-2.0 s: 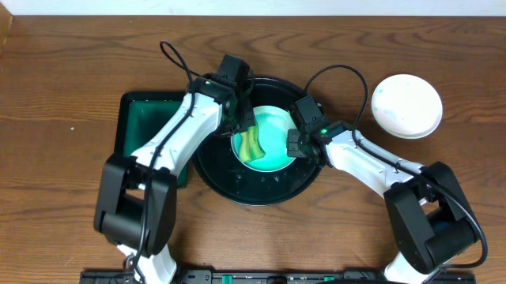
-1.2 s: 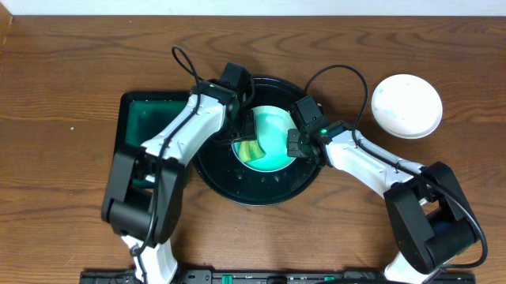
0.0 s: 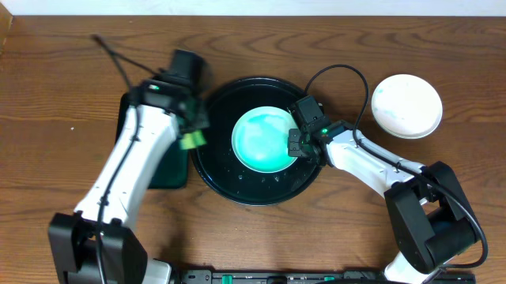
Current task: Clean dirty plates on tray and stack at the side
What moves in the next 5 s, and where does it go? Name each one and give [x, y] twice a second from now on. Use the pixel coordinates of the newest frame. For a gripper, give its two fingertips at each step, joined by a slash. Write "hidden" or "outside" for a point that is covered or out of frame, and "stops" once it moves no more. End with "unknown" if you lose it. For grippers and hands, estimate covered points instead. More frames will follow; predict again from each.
yellow-green sponge: [192, 133] [138, 140] [137, 149] stops
mint green plate: [265, 140] [265, 140] [265, 140] [266, 140] [267, 140] [267, 141] [267, 140] [270, 133] [280, 123] [287, 114] [297, 118]
robot's left gripper: [182, 122]/[183, 122] [129, 133]/[130, 133] [134, 142]/[143, 139] [165, 136]/[183, 132] [174, 145]/[194, 140] [175, 146]/[196, 141] [174, 148]/[195, 143] [173, 150]/[197, 144] stops
robot's right gripper: [302, 144]/[302, 144] [302, 144]/[302, 144] [302, 144]/[302, 144] [302, 143]/[302, 143] [307, 122]/[310, 121] [290, 128]/[307, 129] [296, 132]/[296, 132] [296, 130]/[296, 130] [309, 104]/[309, 104] [306, 93]/[306, 93] [303, 97]/[303, 97]

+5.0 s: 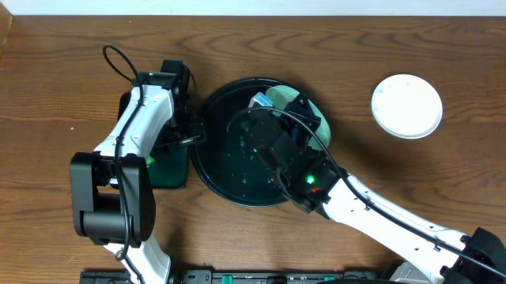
mint green plate: [297, 118] [308, 117] [297, 120] [287, 129] [286, 124] [303, 113] [369, 117] [408, 114] [406, 107] stops
robot's right gripper: [303, 97]/[303, 97] [306, 97]/[306, 97] [297, 103]/[297, 103] [288, 113]/[288, 113] [304, 128]/[304, 128] [355, 107]/[355, 107] [447, 135]/[447, 135] [429, 134]/[432, 137] [408, 111]/[434, 135] [442, 105]/[442, 105] [415, 120]/[415, 120]

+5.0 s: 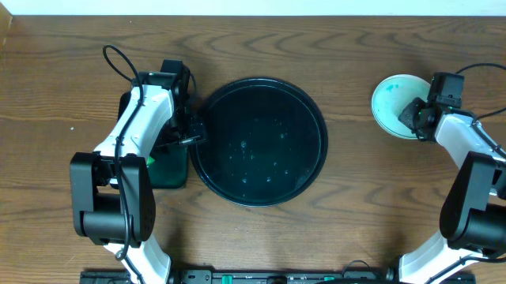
robot's left gripper: [170, 151]/[199, 144] [170, 152]/[199, 145] [171, 147]/[200, 139] [150, 113]/[186, 106] [93, 185]/[141, 186] [66, 251]/[117, 248] [70, 247]/[119, 244] [69, 248]/[119, 244] [81, 262]/[129, 258] stops
robot's right gripper: [415, 120]/[415, 120] [413, 118]/[413, 118] [405, 87]/[442, 102] [394, 92]/[438, 102] [391, 100]/[435, 110] [391, 102]/[435, 112] [391, 103]/[435, 113] [393, 99]/[439, 106] [394, 97]/[441, 104] stops

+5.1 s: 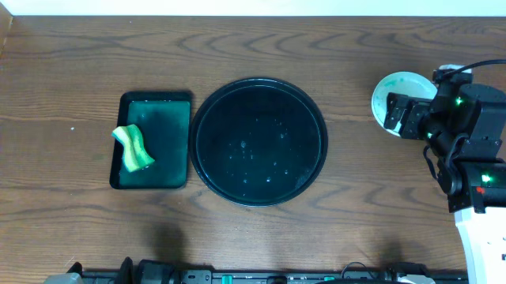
robot's right gripper: [390, 95]/[436, 101] [367, 106]/[408, 107] [371, 100]/[413, 99] [377, 140]/[425, 129] [366, 160]/[410, 147] [354, 165]/[395, 153] [355, 167]/[395, 158] stops

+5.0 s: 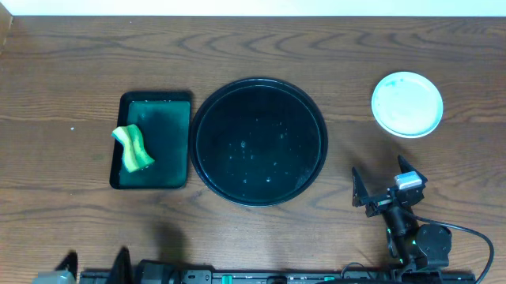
robot's left gripper: [77, 248]/[125, 245] [119, 155]/[159, 153] [133, 154]/[168, 149] [131, 163]/[164, 157] [136, 166]/[169, 160] stops

